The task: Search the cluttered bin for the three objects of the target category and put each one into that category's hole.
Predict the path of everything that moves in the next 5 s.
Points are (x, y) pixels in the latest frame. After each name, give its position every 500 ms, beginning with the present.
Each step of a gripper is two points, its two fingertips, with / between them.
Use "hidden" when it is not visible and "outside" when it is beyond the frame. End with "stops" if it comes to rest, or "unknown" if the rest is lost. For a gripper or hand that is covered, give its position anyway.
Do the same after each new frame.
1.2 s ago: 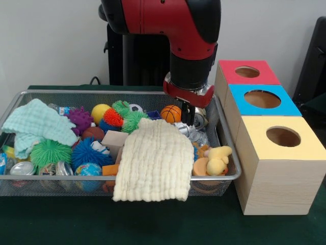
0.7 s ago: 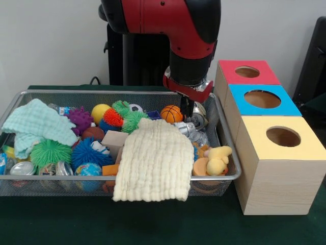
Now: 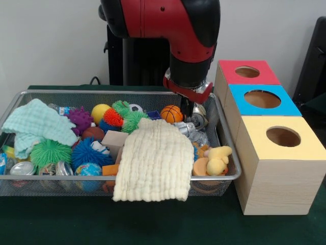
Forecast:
small orange basketball: (171, 115) (171, 115) (170, 115) (169, 115) (166, 115) (163, 115) (162, 115) (161, 114) (160, 114) (159, 114) hidden
dark blue block: (154, 117) (154, 117) (153, 116) (152, 115) (149, 114) (145, 113) (145, 113) (144, 113) (144, 113) (144, 113) (140, 112)
small soccer ball: (134, 112) (134, 112) (134, 112) (134, 112) (132, 112) (130, 112) (129, 112) (129, 112) (128, 112) (128, 112) (125, 111)
green spiky ball: (135, 123) (135, 123) (135, 123) (135, 123) (134, 123) (133, 123) (133, 123) (132, 123) (131, 123) (131, 123) (127, 123)
green, orange and blue spiky toy: (114, 116) (114, 116) (114, 116) (114, 116) (113, 116) (112, 116) (111, 116) (111, 116) (110, 116) (110, 116) (107, 115)
gripper: (184, 113)/(184, 113) (182, 117)/(182, 117) (182, 121)/(182, 121) (183, 124)/(183, 124) (180, 126)/(180, 126) (176, 129)/(176, 129) (176, 129)/(176, 129) (176, 129)/(176, 129) (176, 129)/(176, 129) (176, 129)/(176, 129) (172, 129)/(172, 129)

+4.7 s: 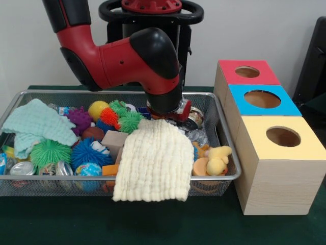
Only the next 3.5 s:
small soccer ball: (128, 112) (124, 111) (121, 110) stops
green spiky ball: (131, 123) (125, 123) (122, 122) (120, 122) stops
green, orange and blue spiky toy: (110, 116) (105, 115) (102, 114) (100, 114) stops
yellow ball: (98, 111) (97, 110) (95, 108) stops
gripper: (176, 129)/(176, 129) (170, 129)/(170, 129) (162, 130)/(162, 130) (160, 129)/(160, 129) stops

